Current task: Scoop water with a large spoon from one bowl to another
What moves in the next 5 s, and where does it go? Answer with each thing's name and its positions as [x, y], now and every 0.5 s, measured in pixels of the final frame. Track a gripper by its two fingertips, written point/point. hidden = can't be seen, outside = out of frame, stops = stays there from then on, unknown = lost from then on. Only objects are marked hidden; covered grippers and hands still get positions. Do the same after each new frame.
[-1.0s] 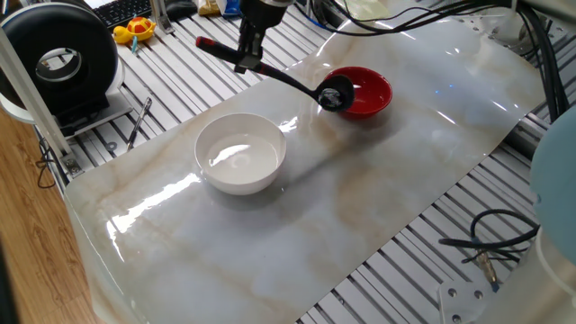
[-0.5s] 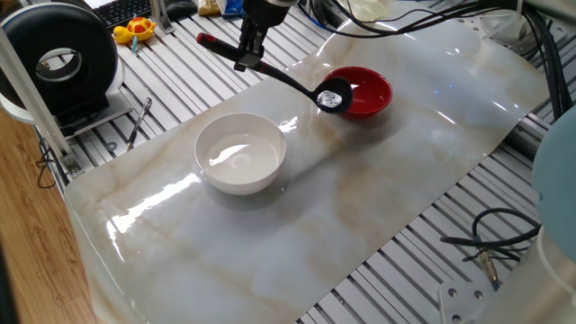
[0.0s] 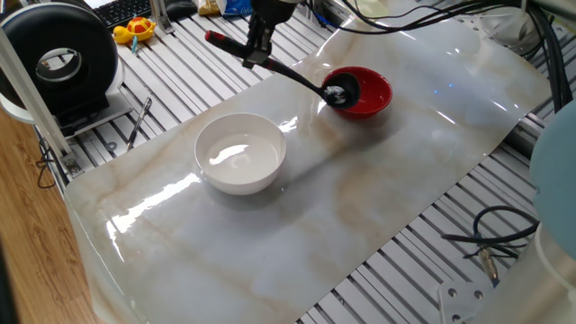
black ladle with red-tipped handle: [299, 75] [309, 71] [313, 70] [317, 69] [320, 69] [321, 72] [321, 76] [321, 80] [325, 82] [329, 83] [332, 83]
gripper: [246, 61]/[246, 61] [257, 60]/[257, 59] [261, 58]/[261, 58] [266, 61]/[266, 60] [272, 63]/[272, 62] [274, 66]/[274, 65] [274, 71]/[274, 71] [276, 74]/[276, 73] [279, 76]/[279, 76] [286, 77]/[286, 76] [289, 78]/[289, 78]

